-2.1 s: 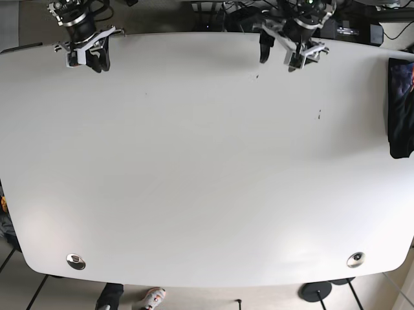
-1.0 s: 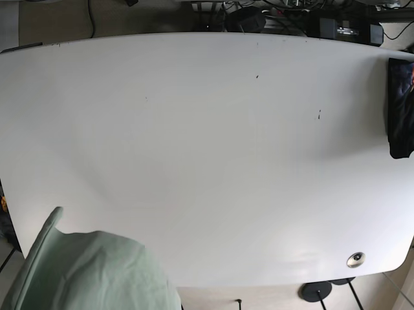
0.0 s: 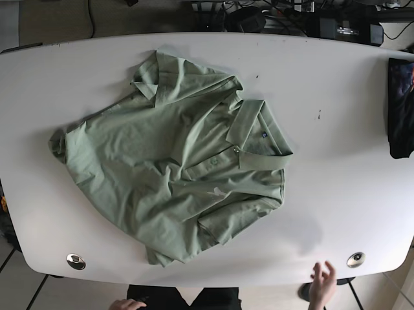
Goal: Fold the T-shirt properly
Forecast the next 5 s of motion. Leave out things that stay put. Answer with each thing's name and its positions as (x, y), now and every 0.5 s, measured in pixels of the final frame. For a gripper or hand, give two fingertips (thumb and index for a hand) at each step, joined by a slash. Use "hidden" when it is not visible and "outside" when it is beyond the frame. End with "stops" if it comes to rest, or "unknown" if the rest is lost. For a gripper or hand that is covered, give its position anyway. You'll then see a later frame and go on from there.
green polo T-shirt: (175, 157) (175, 157) (175, 157) (175, 157) (175, 157) (175, 157) (172, 165) (166, 184) (178, 210) (195, 234) (198, 239)
hand on the right: (312, 276)/(318, 263) (394, 146)/(412, 120) outside outside outside outside outside outside outside outside outside
robot's left gripper: outside (322, 53)/(305, 54) (337, 104)/(313, 107) (311, 110)/(285, 110) (372, 96)/(349, 101) (372, 95)/(348, 100) (371, 95)/(348, 100) (331, 106)/(306, 106) (287, 102)/(262, 98) (254, 100)/(229, 90) (282, 158)/(258, 151)
robot's right gripper: outside (97, 40)/(91, 41) (108, 118)/(102, 119) (157, 133)/(129, 148) (237, 80)/(225, 108) (244, 80)/(235, 108) (229, 107)/(228, 109) (224, 187)/(222, 190) outside outside outside

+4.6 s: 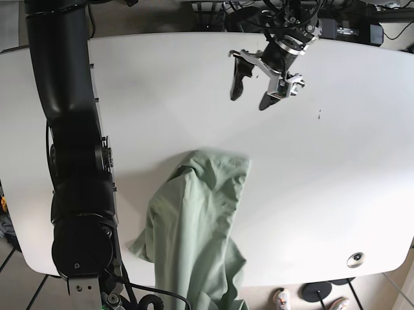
green polo T-shirt: (195, 236) (198, 240) (194, 241) (192, 241) (192, 242) (193, 243) (211, 255) (259, 275) (227, 231) (215, 172) (210, 147)
hand on the left: outside outside outside outside outside outside outside outside (12, 242)/(17, 238) (10, 229)/(11, 222) outside
robot's left gripper: (265, 102)/(240, 93) (278, 169)/(255, 163) (263, 190)/(242, 184) (244, 192)/(225, 185) (237, 192)/(221, 189) (240, 186)/(240, 186) (320, 265)/(320, 265) outside (379, 249)/(378, 249) (351, 138)/(350, 138) (368, 114)/(368, 114)
robot's right gripper: outside outside outside outside outside outside outside outside (103, 251)/(100, 251) (107, 155)/(105, 155) (101, 86)/(99, 86)

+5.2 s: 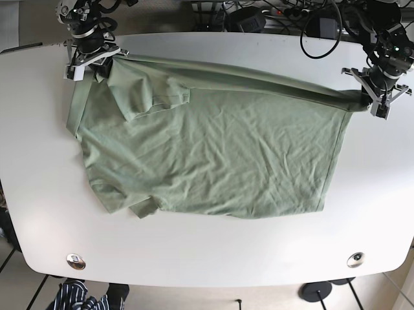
robot's left gripper: (366, 104)/(366, 104) (365, 100)/(365, 100) (366, 101)/(364, 100) (386, 118)/(363, 112) (390, 168)/(365, 164) (386, 167)/(363, 167) (381, 155)/(359, 155) (381, 156)/(359, 156) (381, 156)/(359, 156) (386, 101)/(365, 101) (366, 108)/(348, 109)
robot's right gripper: (104, 78)/(102, 77) (115, 82)/(93, 76) (110, 131)/(82, 131) (97, 164)/(75, 160) (115, 166)/(93, 163) (111, 162)/(87, 160) (133, 121)/(104, 125) (147, 110)/(120, 115) (135, 111)/(134, 111) stops

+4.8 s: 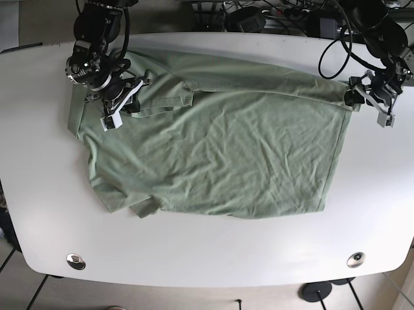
green polo T-shirt: (208, 134) (208, 136) (207, 137) (206, 139) (204, 142) (202, 144) (201, 145) (201, 145) (201, 145) (204, 141) (214, 121)
robot's left gripper: (369, 106)/(350, 106) (362, 110)/(350, 111) (363, 114)/(362, 114) (369, 135)/(368, 135) (343, 162)/(342, 162) (347, 167)/(332, 165) (353, 141)/(336, 134) (362, 131)/(346, 126) (351, 123)/(336, 120) (340, 122)/(339, 122) (362, 71)/(361, 71)
robot's right gripper: (135, 112)/(133, 112) (134, 112)/(132, 112) (125, 117)/(123, 117) (111, 106)/(110, 106) (109, 134)/(108, 134) (114, 138)/(91, 138) (105, 77)/(76, 78) (103, 69)/(94, 69) (97, 72)/(95, 72) (96, 75)/(95, 75) (92, 64)/(90, 64)

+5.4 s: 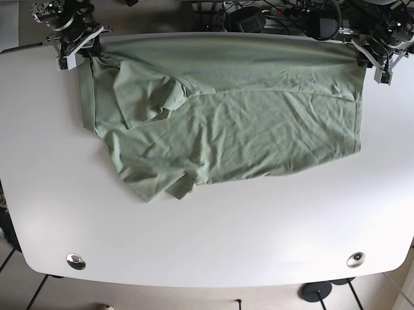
green polo T-shirt: (214, 110) (214, 110) (214, 110) (214, 110) (214, 110) (214, 110) (214, 110) (217, 108) (220, 99) (222, 85) (223, 77)
robot's left gripper: (367, 68)/(362, 67) (380, 122)/(363, 118) (360, 175)/(344, 173) (353, 173)/(337, 171) (382, 171)/(362, 173) (365, 151)/(344, 155) (350, 153)/(348, 153) (354, 158)/(352, 158) (373, 134)/(372, 134) (368, 103)/(366, 103) (369, 107)/(352, 104)
robot's right gripper: (96, 56)/(89, 56) (100, 109)/(70, 112) (117, 172)/(91, 175) (135, 184)/(111, 186) (146, 179)/(131, 180) (140, 176)/(138, 176) (139, 177)/(138, 177) (126, 182)/(124, 182) (104, 147)/(103, 148) (105, 101)/(97, 103) (131, 105)/(103, 115)

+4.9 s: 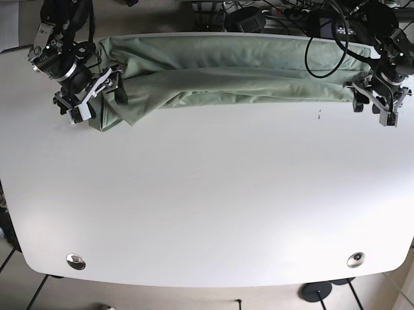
green polo T-shirt: (223, 74) (221, 87) (214, 118) (213, 118) (213, 118) (213, 118) (207, 118) (184, 118) (176, 118) stops
robot's left gripper: (375, 113)/(359, 112) (354, 90)/(348, 90) (350, 121)/(343, 120) (382, 128)/(366, 132) (365, 114)/(350, 118) (354, 124)/(339, 128) (340, 128)/(338, 128) (241, 126)/(239, 125) (236, 141)/(225, 136) (233, 149)/(218, 140) (267, 141)/(266, 141)
robot's right gripper: (123, 105)/(94, 115) (130, 104)/(122, 106) (116, 133)/(109, 134) (116, 132)/(109, 133) (117, 132)/(109, 133) (119, 133)/(112, 134) (119, 133)/(112, 134) (119, 133)/(112, 134) (119, 133)/(112, 134) (119, 133)/(111, 134) (92, 143)/(64, 143)

